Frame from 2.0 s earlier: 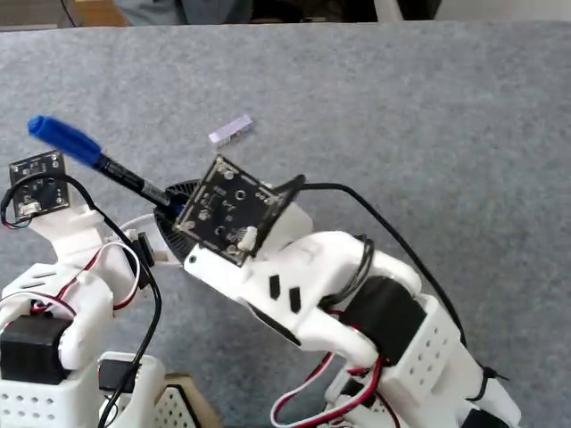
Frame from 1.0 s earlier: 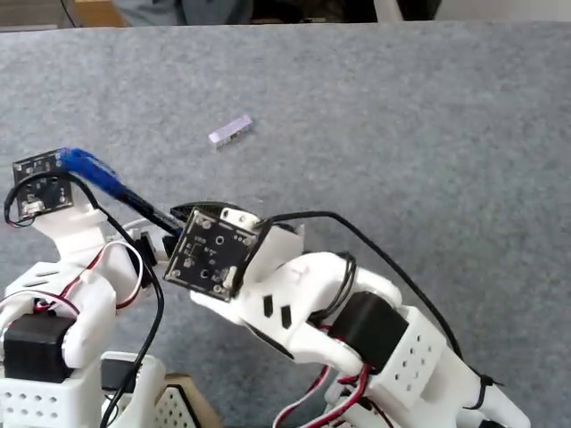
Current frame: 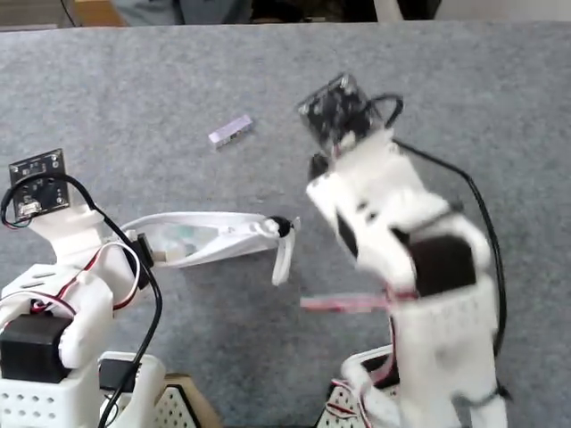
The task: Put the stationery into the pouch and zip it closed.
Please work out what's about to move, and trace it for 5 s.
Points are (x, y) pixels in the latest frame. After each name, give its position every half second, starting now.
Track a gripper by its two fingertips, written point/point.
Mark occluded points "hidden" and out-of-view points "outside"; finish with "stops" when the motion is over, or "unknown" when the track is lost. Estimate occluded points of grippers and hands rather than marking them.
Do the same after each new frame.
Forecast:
purple eraser: (231, 131) (231, 131) (231, 131) hidden (231, 131) hidden hidden hidden (265, 138) hidden (253, 150)
right gripper: (316, 158)/(337, 145) (299, 118)/(332, 108) (252, 114)/(289, 101) (234, 148)/(253, 119) (236, 152)/(239, 118) (237, 146)/(236, 122) (243, 142)/(239, 127) (266, 148)/(263, 132) (279, 130)/(281, 114) (289, 96)/(302, 79) (233, 165)/(251, 144)

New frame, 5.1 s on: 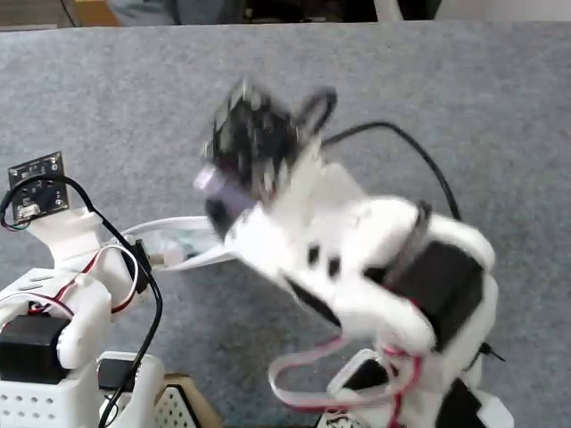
purple eraser: (227, 192) hidden hidden (167, 214) (165, 224) (162, 240) (160, 252) (160, 252) hidden hidden hidden
translucent zipper pouch: (203, 243) hidden (198, 243) (197, 239) (196, 236) (196, 235) (195, 234) (195, 234) (193, 238) stops
left gripper: (116, 249)/(128, 247) (111, 249)/(122, 247) (111, 249)/(122, 247) (110, 248)/(122, 246) (110, 247)/(121, 245) (110, 246)/(121, 244) (110, 245)/(121, 243) (110, 245)/(121, 243) (110, 246)/(121, 244) (108, 246)/(119, 244) (106, 244)/(137, 240)
right gripper: (210, 206)/(226, 185) (132, 253)/(141, 234) (145, 241)/(156, 221) (164, 240)/(177, 199) (190, 236)/(211, 177) (221, 229)/(253, 154) (265, 227)/(307, 143) (252, 278)/(268, 211) (239, 270)/(245, 191) (232, 258)/(236, 222) (231, 252)/(234, 237)

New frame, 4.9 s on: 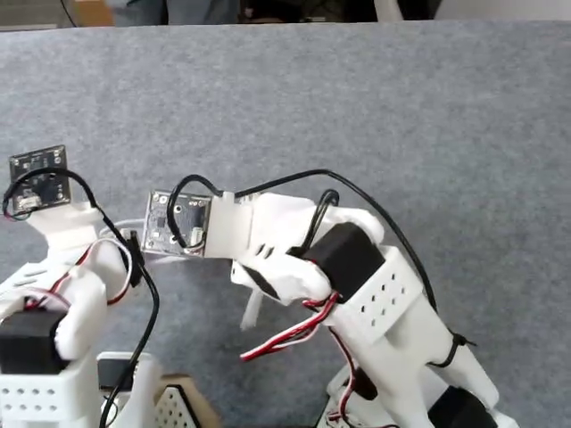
blue marker: hidden hidden hidden hidden hidden (176, 244) hidden (198, 249) hidden hidden hidden
purple eraser: hidden hidden (180, 189) hidden hidden (168, 237) (174, 251) (179, 246) hidden hidden hidden
translucent zipper pouch: (190, 242) (189, 231) (205, 197) (204, 204) (198, 226) (194, 250) (202, 259) (208, 253) (211, 257) (212, 271) (204, 264)
left gripper: (109, 243)/(124, 242) (95, 245)/(188, 233) (81, 253)/(193, 249) (101, 258)/(204, 248) (92, 235)/(194, 244) (77, 214)/(171, 254) (103, 230)/(175, 302) (162, 246)/(214, 338) (200, 245)/(238, 342) (218, 231)/(250, 324) (227, 230)/(250, 305)
right gripper: (231, 252)/(234, 237) (230, 252)/(236, 238) (237, 219)/(245, 208) (234, 227)/(243, 215) (229, 249)/(236, 236) (227, 269)/(233, 256) (239, 276)/(245, 262) (249, 275)/(254, 261) (248, 281)/(253, 267) (243, 294)/(249, 280) (242, 291)/(249, 276)

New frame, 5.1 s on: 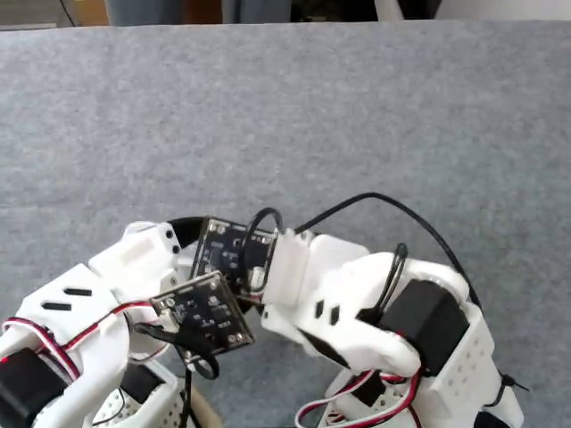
blue marker: hidden hidden hidden hidden (123, 287) (135, 275) (146, 262) (153, 254) hidden hidden (170, 244)
translucent zipper pouch: (202, 262) (195, 242) (182, 246) (168, 250) (137, 235) (143, 232) (149, 229) (149, 232) (142, 246) (157, 237) (163, 226)
left gripper: (228, 231)/(250, 301) (228, 233)/(235, 249) (223, 222)/(229, 234) (217, 210)/(223, 219) (124, 185)/(135, 185) (111, 181)/(122, 179) (99, 177)/(109, 174) (80, 185)/(90, 180) (71, 207)/(81, 201) (101, 192)/(112, 187) (115, 180)/(126, 175)
right gripper: (243, 289)/(250, 275) (247, 286)/(256, 267) (273, 271)/(298, 230) (300, 255)/(339, 193) (348, 230)/(407, 187) (323, 247)/(375, 200) (298, 264)/(342, 213) (264, 263)/(305, 207) (171, 277)/(205, 206) (150, 270)/(189, 221) (175, 251)/(211, 217)

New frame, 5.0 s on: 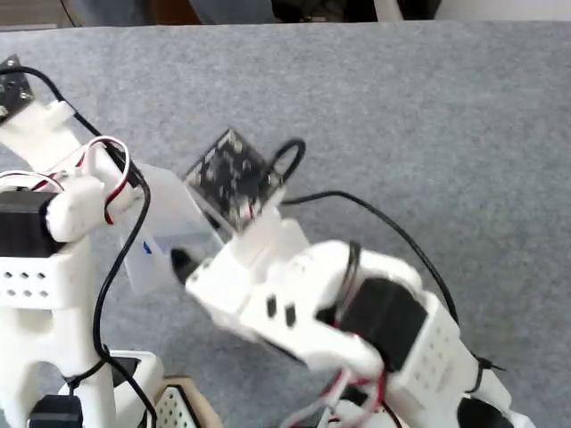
blue marker: (170, 244) hidden hidden (136, 249) (130, 252) (127, 254) (125, 256) (146, 244) hidden hidden hidden
translucent zipper pouch: (163, 226) (153, 226) (147, 226) (144, 229) (137, 232) (133, 233) (131, 232) (137, 230) (135, 234) (132, 236) (130, 238)
left gripper: (115, 180)/(126, 175) (96, 182)/(107, 177) (90, 181)/(101, 176) (90, 183)/(101, 178) (86, 191)/(97, 186) (83, 196)/(94, 191) (83, 198)/(94, 192) (97, 201)/(107, 195) (104, 197)/(116, 189) (98, 194)/(111, 185) (93, 192)/(105, 184)
right gripper: (175, 251)/(211, 217) (138, 317)/(174, 259) (145, 277)/(181, 237) (128, 263)/(160, 210) (122, 265)/(165, 227) (125, 270)/(166, 243) (128, 270)/(145, 254) (176, 245)/(184, 236) (177, 268)/(189, 247) (147, 278)/(160, 253) (132, 281)/(145, 258)

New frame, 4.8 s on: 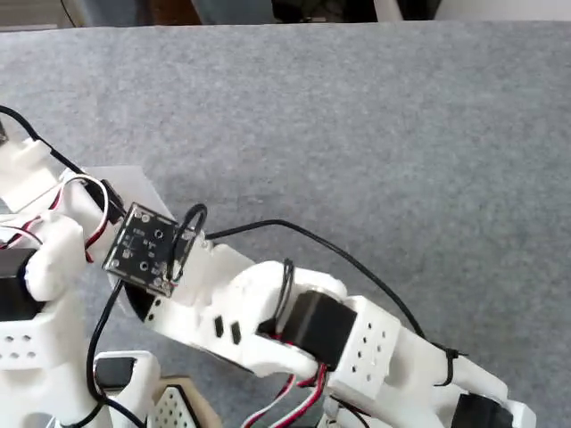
blue marker: hidden hidden (157, 252) (167, 258) (178, 264) (188, 270) (245, 264) (274, 245) (277, 205) (272, 162) (268, 194)
translucent zipper pouch: (130, 237) (128, 238) (145, 236) (159, 248) (172, 259) (185, 271) (209, 286) (234, 253) (238, 218) (238, 184) (242, 222)
left gripper: (93, 192)/(105, 184) (93, 193)/(105, 185) (98, 193)/(111, 185) (104, 190)/(138, 177) (109, 188)/(165, 170) (114, 185)/(192, 163) (53, 181)/(147, 177) (81, 229)/(132, 225) (98, 230)/(130, 224) (105, 217)/(128, 208) (94, 210)/(165, 210)
right gripper: (126, 280)/(140, 255) (140, 284)/(153, 262) (161, 259)/(170, 249) (179, 268)/(187, 257) (197, 276)/(204, 264) (215, 284)/(220, 272) (258, 265)/(266, 255) (288, 237)/(298, 225) (300, 203)/(310, 187) (308, 168)/(319, 148) (290, 179)/(300, 160)

